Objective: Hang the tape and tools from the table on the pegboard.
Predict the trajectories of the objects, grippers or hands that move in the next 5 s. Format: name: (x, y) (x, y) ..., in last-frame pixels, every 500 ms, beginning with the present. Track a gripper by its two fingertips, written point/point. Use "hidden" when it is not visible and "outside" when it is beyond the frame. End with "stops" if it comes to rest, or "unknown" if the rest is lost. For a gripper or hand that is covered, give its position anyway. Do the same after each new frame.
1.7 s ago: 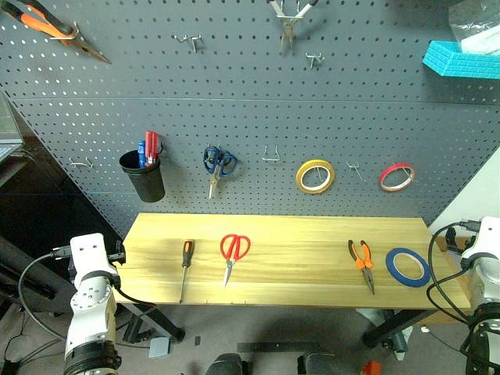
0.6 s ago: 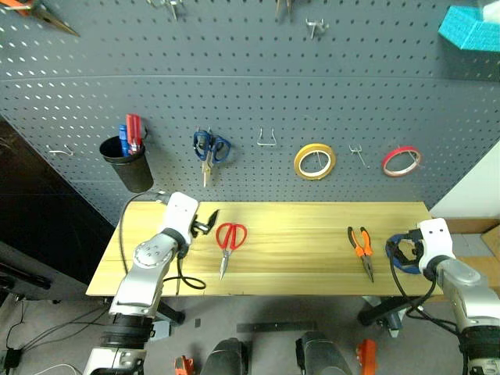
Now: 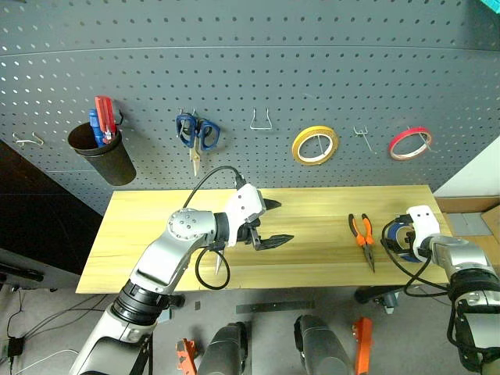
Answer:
blue tape roll: (409, 240) (420, 239) (430, 238) (393, 178) (369, 145) (360, 145) (358, 145) (356, 145) (359, 145) stops
orange and black pliers: (363, 239) (365, 239) (366, 238) (362, 235) (365, 236) (365, 236) (362, 236) (362, 235) (361, 234) (314, 194) (264, 107)
left gripper: (282, 205)/(295, 237) (287, 204)/(299, 237) (293, 204)/(304, 238) (285, 174)/(303, 206) (283, 164)/(301, 195) (278, 163)/(296, 193) (266, 167)/(283, 196) (266, 169)/(283, 199) (253, 171)/(270, 200) (211, 166)/(234, 190) (178, 151)/(207, 171)
right gripper: (391, 241)/(422, 241) (404, 244)/(423, 243) (417, 246)/(425, 244) (383, 196)/(392, 193) (352, 178)/(366, 171) (342, 207)/(374, 198) (350, 221)/(392, 220) (353, 226)/(386, 226) (356, 231)/(371, 230) (312, 201)/(322, 199) (262, 124)/(274, 120)

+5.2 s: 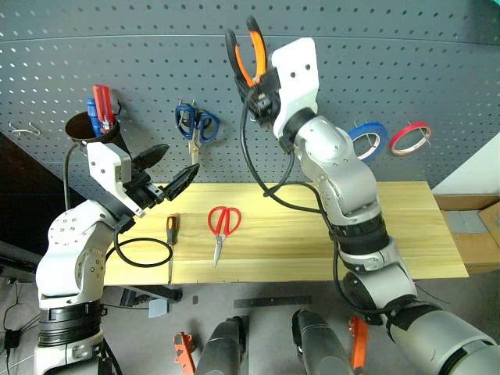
orange and black pliers: (251, 66) (259, 78) (265, 92) (269, 102) (272, 103) (274, 104) (273, 103) (274, 104) (275, 104) (274, 103) (271, 103)
red-handled scissors: (223, 230) (227, 228) (227, 228) (227, 228) (228, 227) (232, 224) (229, 224) (205, 193) (201, 143) (206, 137) (204, 136)
black and orange screwdriver: (171, 244) (176, 241) stops
left gripper: (170, 145)/(200, 164) (187, 126)/(218, 147) (190, 139)/(220, 157) (190, 168)/(221, 181) (190, 213)/(225, 224) (208, 231)/(227, 235) (216, 232)/(224, 232) (189, 205)/(197, 207) (180, 158)/(190, 162) (187, 151)/(196, 155) (179, 173)/(193, 176)
right gripper: (248, 86)/(262, 81) (257, 100)/(268, 96) (260, 123)/(281, 117) (258, 158)/(290, 148) (246, 207)/(269, 182) (243, 228)/(263, 198) (250, 228)/(269, 198) (254, 225)/(271, 187) (256, 212)/(274, 172) (253, 205)/(272, 165) (243, 210)/(263, 173)

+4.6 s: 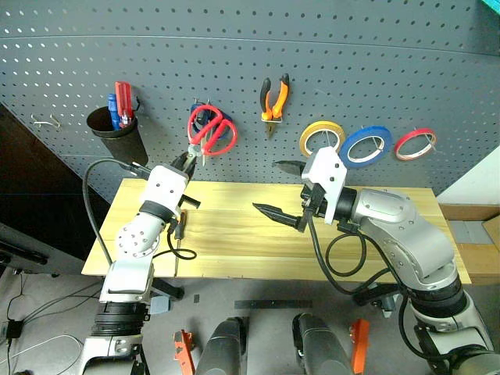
blue tape roll: (366, 147) (363, 146) (361, 145) (358, 144) (360, 143) (365, 146) (365, 146) (366, 146) (359, 144) (351, 152) (348, 160)
orange and black pliers: (273, 103) (270, 103) (267, 102) (262, 102) (263, 101) (270, 102) (271, 102) (271, 102) (265, 101) (261, 112) (263, 123)
red-handled scissors: (207, 138) (204, 135) (200, 133) (196, 132) (196, 131) (202, 130) (201, 130) (202, 130) (198, 129) (199, 139) (205, 148)
black and orange screwdriver: (179, 237) (176, 238) (174, 238) (171, 238) (157, 219) (157, 166) (80, 42) (85, 65) (114, 116) (122, 126) (134, 136)
left gripper: (188, 152)/(197, 155) (177, 178)/(192, 181) (165, 204)/(188, 206) (161, 226)/(184, 228) (152, 209)/(167, 209) (152, 157)/(166, 157) (56, 15)/(85, 14) (58, 43)/(88, 42) (37, 26)/(102, 32) (162, 136)/(203, 144) (167, 193)/(204, 193)
right gripper: (252, 204)/(272, 163) (241, 211)/(260, 176) (229, 218)/(249, 188) (219, 226)/(238, 200) (209, 213)/(230, 177) (195, 195)/(221, 144) (187, 158)/(215, 107) (189, 141)/(217, 95) (205, 145)/(232, 102) (270, 186)/(298, 158) (303, 213)/(331, 196)

